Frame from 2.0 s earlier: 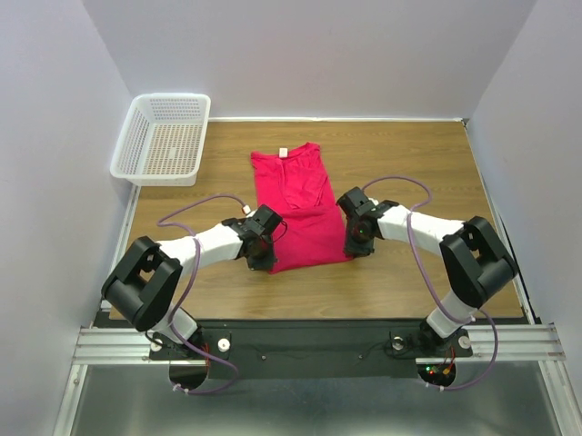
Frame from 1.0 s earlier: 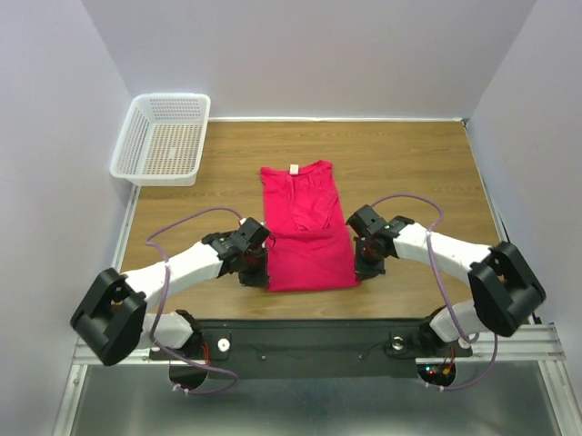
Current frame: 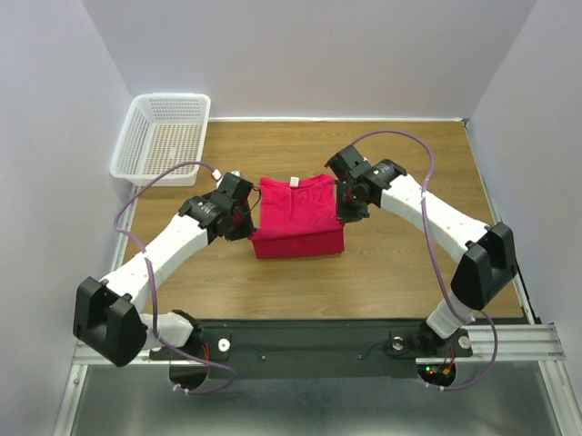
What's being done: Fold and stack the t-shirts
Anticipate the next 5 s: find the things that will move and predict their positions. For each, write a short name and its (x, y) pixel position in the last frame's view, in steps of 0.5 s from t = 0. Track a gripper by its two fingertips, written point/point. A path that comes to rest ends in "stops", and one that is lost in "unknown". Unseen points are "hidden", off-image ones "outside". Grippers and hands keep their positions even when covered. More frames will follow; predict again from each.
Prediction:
red t-shirt: (299, 218) (300, 213) (301, 211) (301, 210) (301, 210) (301, 209) (301, 209) (300, 207) stops
robot's left gripper: (250, 234)/(250, 234) (251, 211)/(251, 211) (252, 203)/(252, 203) (255, 194)/(255, 194) (258, 194)/(258, 194) (259, 194)/(259, 194) (258, 193)/(258, 193) (255, 189)/(255, 189) (253, 183)/(253, 183) (254, 194)/(254, 194) (234, 174)/(253, 170)
robot's right gripper: (344, 220)/(344, 220) (346, 198)/(346, 198) (344, 191)/(344, 191) (346, 190)/(346, 190) (346, 189)/(346, 189) (345, 190)/(345, 190) (343, 192)/(343, 192) (339, 178)/(339, 178) (337, 172)/(337, 172) (333, 180)/(336, 181) (329, 173)/(342, 174)

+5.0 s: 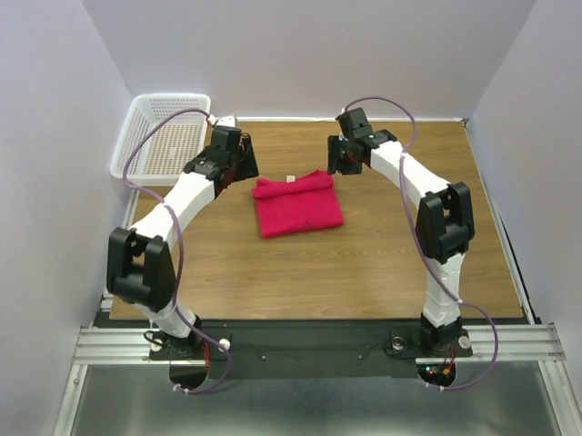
robot's left gripper: (234, 174)/(253, 170) (257, 201)/(271, 200) (259, 183)/(273, 182) (252, 173)/(269, 171) (258, 179)/(260, 178) (257, 177)/(262, 176) (263, 187)/(271, 185) (264, 229)/(267, 227) (265, 202)/(291, 203) (325, 211)/(341, 223) (335, 220)/(345, 232)
robot's right gripper: (329, 173)/(342, 174) (320, 194)/(328, 194) (315, 179)/(322, 179) (314, 169)/(323, 170) (315, 164)/(321, 166) (320, 171)/(324, 173) (324, 185)/(327, 186) (327, 225)/(330, 226) (347, 195)/(367, 199) (387, 213)/(414, 225) (387, 217)/(412, 231)

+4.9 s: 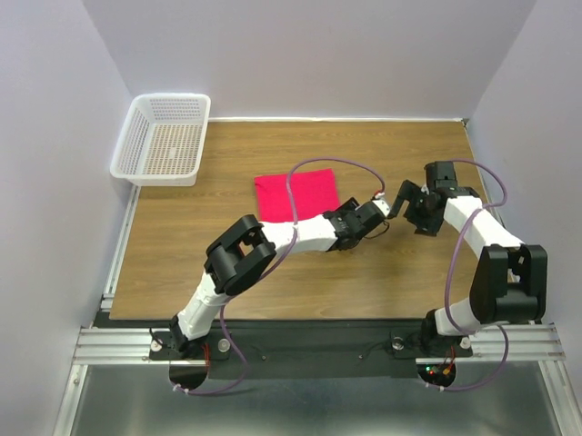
red t-shirt: (298, 203) (298, 203) (296, 202) (296, 202) (297, 202) (303, 198) (370, 180) (416, 174) (445, 172) stops
robot's left gripper: (335, 219)/(346, 232) (337, 225)/(337, 225) (330, 223)/(330, 223) (332, 217)/(332, 217) (333, 218)/(333, 218) (322, 206)/(340, 218) (233, 181)/(259, 183) (222, 197)/(247, 197) (224, 200)/(250, 200) (216, 193)/(246, 191) (109, 206)/(138, 188)
robot's right gripper: (387, 217)/(412, 231) (381, 217)/(404, 231) (365, 204)/(382, 221) (336, 199)/(348, 217) (319, 197)/(328, 212) (328, 205)/(328, 205) (404, 188)/(404, 188) (453, 178)/(453, 178) (473, 182)/(480, 182) (478, 152)/(508, 162) (523, 134)/(564, 159)

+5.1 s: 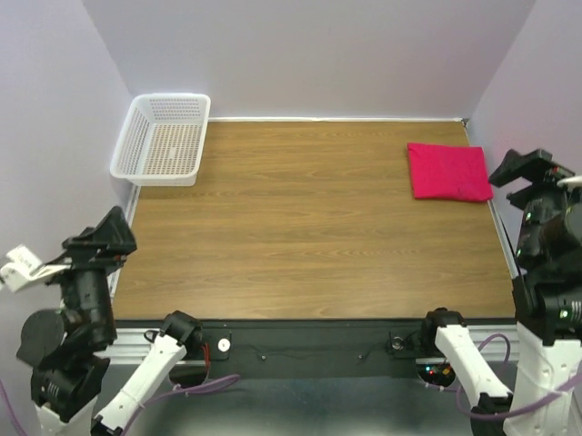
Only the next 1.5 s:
robot's left gripper: (94, 222)/(121, 202) (88, 243)/(115, 227) (91, 237)/(119, 222) (93, 235)/(121, 220)
robot's right gripper: (518, 148)/(560, 171) (507, 197)/(552, 212) (491, 194)/(535, 206) (487, 193)/(531, 204)

